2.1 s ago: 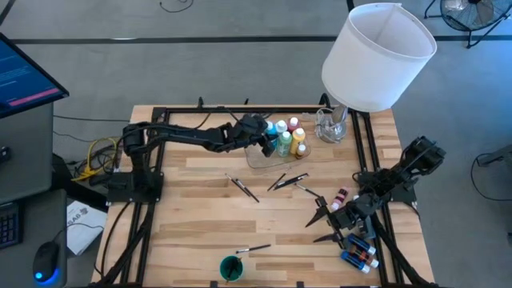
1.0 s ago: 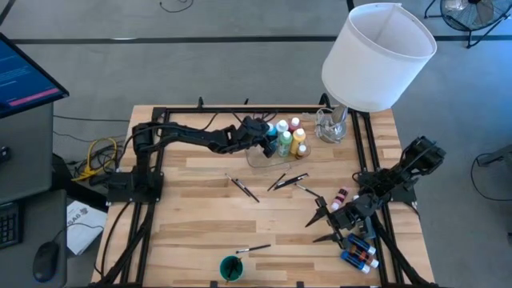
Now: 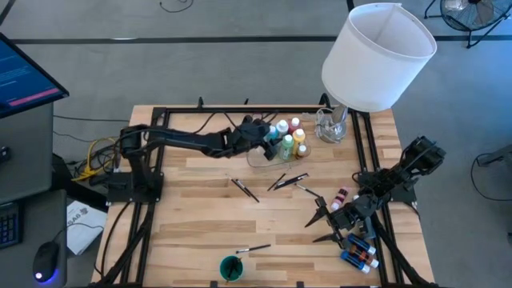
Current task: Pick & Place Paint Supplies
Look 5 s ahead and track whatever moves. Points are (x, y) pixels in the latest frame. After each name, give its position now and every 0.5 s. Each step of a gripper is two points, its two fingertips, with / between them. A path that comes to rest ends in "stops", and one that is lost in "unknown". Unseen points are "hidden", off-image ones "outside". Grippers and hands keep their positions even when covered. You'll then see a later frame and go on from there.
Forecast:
robot's left gripper: (272, 125)/(279, 135) (272, 140)/(276, 151) (272, 171)/(273, 184) (252, 169)/(253, 180) (241, 166)/(241, 176) stops
robot's right gripper: (312, 242)/(305, 228) (307, 237)/(300, 223) (299, 237)/(293, 222) (278, 239)/(274, 223) (287, 225)/(285, 212) (313, 243)/(317, 235) (327, 233)/(337, 228) (321, 223)/(329, 214) (303, 194)/(310, 184) (287, 193)/(295, 183) (293, 197)/(302, 188)

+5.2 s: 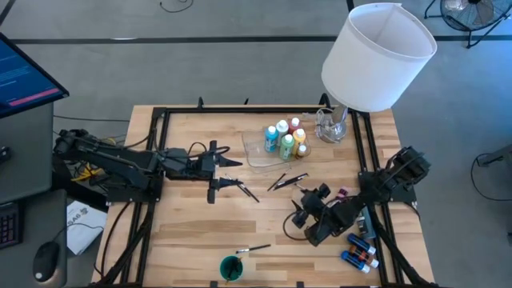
robot's left gripper: (243, 166)/(243, 177) (243, 166)/(243, 177) (243, 166)/(243, 177) (243, 165)/(243, 176) (243, 165)/(243, 176) (243, 165)/(243, 176) (243, 165)/(243, 176) (243, 165)/(243, 176) (242, 165)/(242, 176) (224, 163)/(224, 174) (220, 169)/(222, 177)
robot's right gripper: (292, 200)/(300, 191) (292, 193)/(299, 183) (294, 193)/(302, 183) (294, 190)/(302, 181) (294, 189)/(301, 180) (290, 191)/(297, 183) (293, 188)/(294, 187) (291, 188)/(291, 188) (285, 189)/(285, 189) (272, 211)/(272, 211) (278, 237)/(278, 237)

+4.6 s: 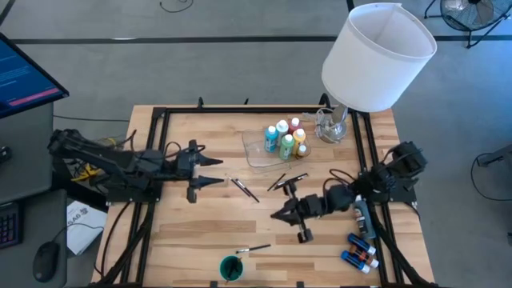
robot's left gripper: (223, 162)/(224, 173) (218, 168)/(220, 175) (215, 169)/(218, 175) (207, 176)/(211, 182) (208, 187)/(211, 193) (207, 196)/(210, 203) (206, 198)/(210, 205) (207, 199)/(210, 206) stops
robot's right gripper: (271, 218)/(271, 218) (279, 238)/(279, 238) (262, 240)/(262, 240) (244, 273)/(244, 273) (226, 286)/(226, 286) (221, 282)/(221, 282) (219, 282)/(219, 282) (216, 275)/(216, 275) (216, 275)/(216, 275) (217, 277)/(214, 272) (219, 283)/(213, 267)

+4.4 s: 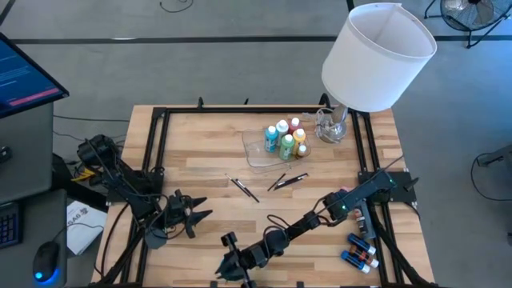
robot's left gripper: (207, 201)/(210, 208) (207, 202)/(210, 209) (206, 202)/(208, 210) (205, 185)/(209, 191) (216, 190)/(218, 199) (229, 175)/(230, 184) (226, 154)/(225, 164) (224, 147)/(225, 157) stops
robot's right gripper: (216, 276)/(215, 273) (218, 282)/(213, 267) outside/(201, 273) (225, 267)/(219, 251) (255, 231)/(253, 217) (258, 201)/(257, 190) (259, 197)/(260, 186) (245, 203)/(246, 192) (240, 198)/(242, 188) stops

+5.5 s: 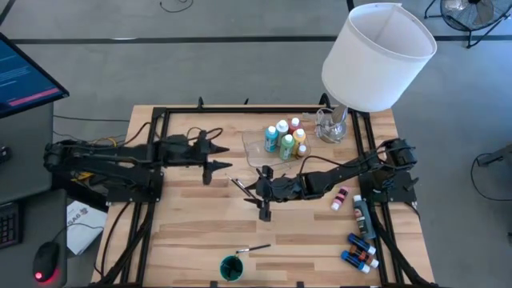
robot's left gripper: (230, 153)/(231, 161) (229, 164)/(229, 172) (228, 158)/(230, 166) (227, 156)/(230, 162) (224, 161)/(228, 166) (228, 166)/(230, 173) (230, 165)/(231, 172) (226, 170)/(228, 176) (221, 185)/(222, 191) stops
robot's right gripper: (243, 198)/(245, 189) (244, 193)/(245, 184) (245, 193)/(246, 185) (246, 194)/(248, 185) (249, 196)/(250, 189) (257, 218)/(257, 212) (256, 234)/(255, 228) (257, 252)/(256, 246) (245, 254)/(244, 245) (252, 253)/(252, 239) (253, 253)/(252, 242)

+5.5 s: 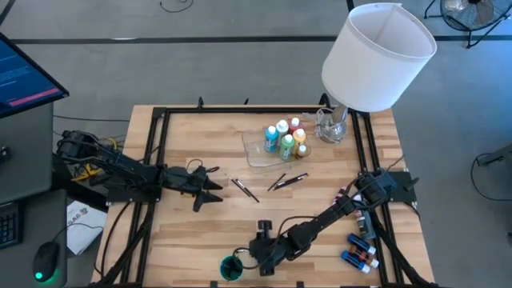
black paintbrush: (254, 249) hidden (259, 238) (267, 226) (271, 223) stops
robot's left gripper: (222, 190)/(222, 197) (223, 190)/(222, 197) (223, 190)/(222, 196) (223, 190)/(223, 196) (223, 189)/(223, 196) (223, 189)/(223, 196) (222, 195)/(221, 202) (221, 200)/(220, 208) stops
robot's right gripper: (252, 247)/(252, 239) (253, 239)/(254, 235) (256, 233)/(257, 230) (264, 221)/(264, 221) (270, 221)/(273, 218) (266, 218)/(270, 214) (268, 211)/(275, 207) (254, 226)/(259, 223) (260, 221)/(266, 217) stops

